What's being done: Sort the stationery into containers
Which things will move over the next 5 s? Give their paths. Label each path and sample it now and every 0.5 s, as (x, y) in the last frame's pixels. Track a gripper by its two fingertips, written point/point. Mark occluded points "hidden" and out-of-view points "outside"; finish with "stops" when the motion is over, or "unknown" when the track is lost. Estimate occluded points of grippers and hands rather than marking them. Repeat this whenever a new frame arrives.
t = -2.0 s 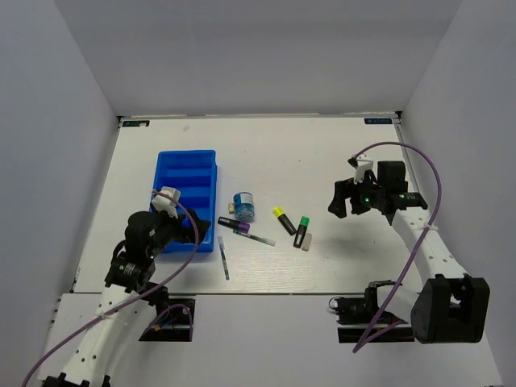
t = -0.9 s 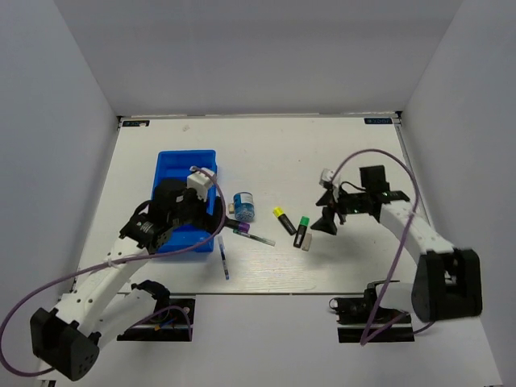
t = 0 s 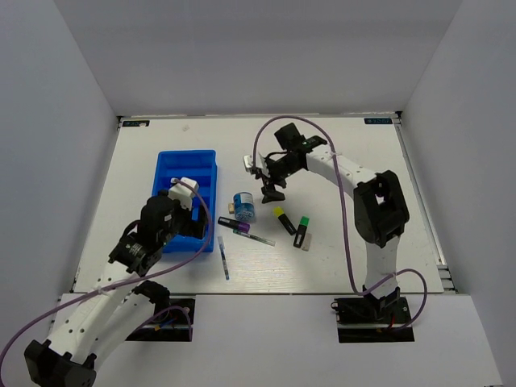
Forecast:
blue jar with white label: (244, 206) (244, 206) (244, 207) (243, 202) (229, 177) (204, 146) (191, 148) (189, 152) (186, 157) stops
robot's left gripper: (181, 208)/(207, 218) (177, 205)/(203, 214) (176, 205)/(202, 214) (176, 205)/(202, 214) (164, 203)/(192, 209) (154, 200)/(184, 203) stops
robot's right gripper: (261, 202)/(256, 180) (251, 214)/(245, 193) (244, 211)/(241, 190) (244, 213)/(242, 196) (226, 165)/(236, 150) (199, 144)/(216, 141) (186, 151)/(203, 149) (184, 152)/(202, 152) (181, 157)/(199, 156) stops

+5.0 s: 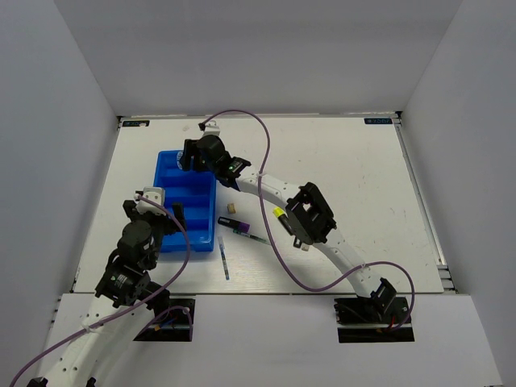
small tan eraser: (231, 208) (231, 208) (231, 208) hidden hidden hidden hidden hidden hidden (192, 182) (188, 189)
robot's left gripper: (150, 202)/(180, 203) (150, 202)/(180, 204) (157, 202)/(170, 203) (203, 197)/(212, 200) (230, 216)/(241, 217) (229, 208)/(242, 209) (224, 210)/(237, 209) (230, 206)/(236, 206) (223, 172)/(228, 172) (189, 178)/(194, 176) (183, 189)/(193, 185)
robot's right gripper: (183, 159)/(200, 158) (180, 157)/(200, 156) (186, 144)/(186, 144) (266, 142)/(267, 142) (321, 219)/(321, 219) (320, 218)/(320, 218) (321, 216)/(321, 216) (322, 216)/(323, 216) (320, 217)/(320, 217) (315, 226)/(318, 226) (313, 228)/(320, 226)

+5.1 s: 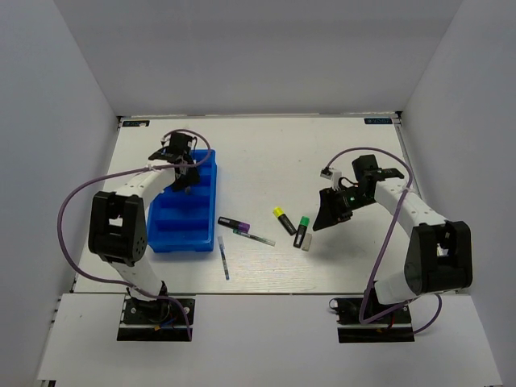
grey rectangular eraser: (306, 242) (306, 242) (306, 242) (306, 242) (306, 242) (308, 239) hidden (252, 160) (193, 183) (183, 180) (178, 192)
robot's left gripper: (181, 188)/(194, 183) (189, 178)/(201, 176) (181, 225)/(202, 225) (180, 233)/(200, 232) (177, 236)/(198, 235) (176, 237)/(197, 237) (177, 238)/(198, 237) (178, 201)/(199, 203) (176, 182)/(198, 187) (181, 197)/(202, 201) (183, 199)/(200, 202)
robot's right gripper: (313, 228)/(321, 226) (311, 241)/(316, 239) (305, 247)/(317, 244) (300, 244)/(312, 241) (303, 246)/(315, 239) (308, 243)/(317, 237) (314, 234)/(318, 231) (265, 173)/(267, 169) (195, 189)/(196, 186) (190, 182)/(191, 179) (193, 185)/(195, 179)

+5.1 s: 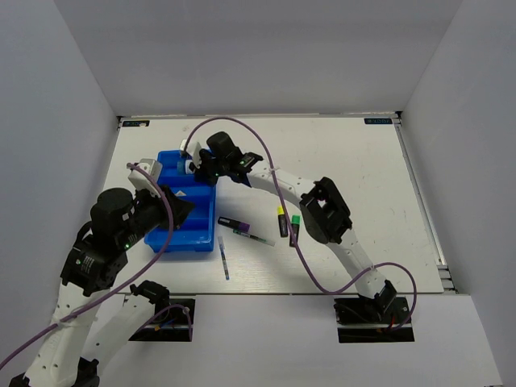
green-capped highlighter: (294, 231) (294, 231) (294, 231) (295, 231) (298, 231) (300, 221) (278, 184) (220, 160) (184, 178) (182, 191) (182, 203)
robot's left gripper: (189, 202)/(193, 203) (210, 214)/(222, 215) (229, 223)/(246, 226) (227, 217)/(245, 215) (222, 223)/(240, 221) (223, 222)/(241, 219) (227, 219)/(245, 219) (178, 193)/(199, 193) (175, 201)/(198, 202) (175, 206)/(198, 207) (174, 210)/(197, 211)
robot's right gripper: (195, 179)/(195, 179) (263, 154)/(273, 145) (302, 219)/(312, 214) (294, 224)/(306, 222) (294, 223)/(305, 222) (297, 222)/(303, 222) (273, 153)/(279, 150) (214, 150)/(216, 148) (175, 171)/(176, 168) (174, 184)/(175, 180) (177, 210)/(178, 200)

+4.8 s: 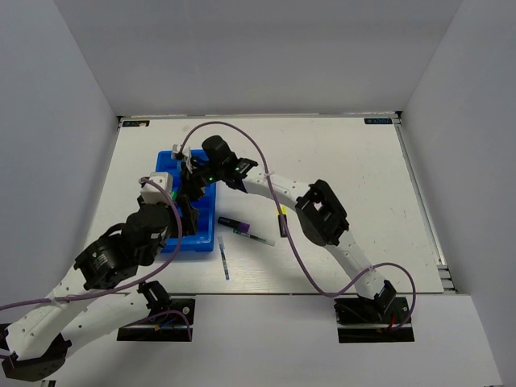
green-capped highlighter: (182, 203) hidden hidden hidden hidden hidden hidden hidden hidden (192, 216) (192, 216)
purple-capped highlighter: (234, 224) (234, 224) (234, 224) (234, 224) (234, 224) (234, 224) (234, 224) (237, 220) (245, 210) hidden hidden
robot's left gripper: (174, 209)/(197, 210) (174, 211)/(196, 212) (202, 215)/(203, 215) (222, 218)/(234, 208) (227, 218)/(236, 208) (227, 222)/(236, 213) (226, 227)/(234, 218) (227, 227)/(232, 221) (238, 212)/(243, 207) (208, 194)/(213, 188) (173, 203)/(176, 196)
robot's right gripper: (175, 201)/(176, 196) (180, 207)/(181, 198) (229, 155)/(231, 154) (308, 210)/(316, 207) (319, 218)/(327, 217) (323, 215)/(330, 214) (328, 214)/(335, 214) (331, 211)/(338, 211) (332, 209)/(339, 210) (332, 213)/(332, 213) (330, 214)/(330, 214)

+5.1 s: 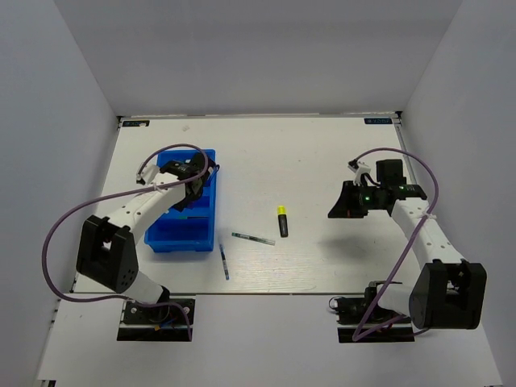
yellow-capped highlighter: (282, 221) (282, 221) (282, 221) (282, 221) (280, 220) (270, 214) (219, 189) (185, 193) (191, 210) stops
robot's left gripper: (172, 204)/(175, 197) (171, 211)/(177, 197) (189, 188)/(189, 188) (176, 215)/(203, 210) (165, 229)/(193, 228) (163, 232)/(191, 231) (167, 229)/(194, 229) (164, 232)/(191, 233) (180, 240)/(182, 240) (204, 248)/(204, 248) (220, 251)/(235, 253)
robot's right gripper: (329, 215)/(330, 215) (322, 221)/(331, 221) (311, 228)/(318, 228) (278, 216)/(292, 212) (278, 216)/(284, 214) (260, 203)/(265, 199) (208, 184)/(208, 179) (176, 192)/(176, 186) (181, 198)/(181, 189) (233, 164)/(241, 156) (304, 217)/(304, 217)

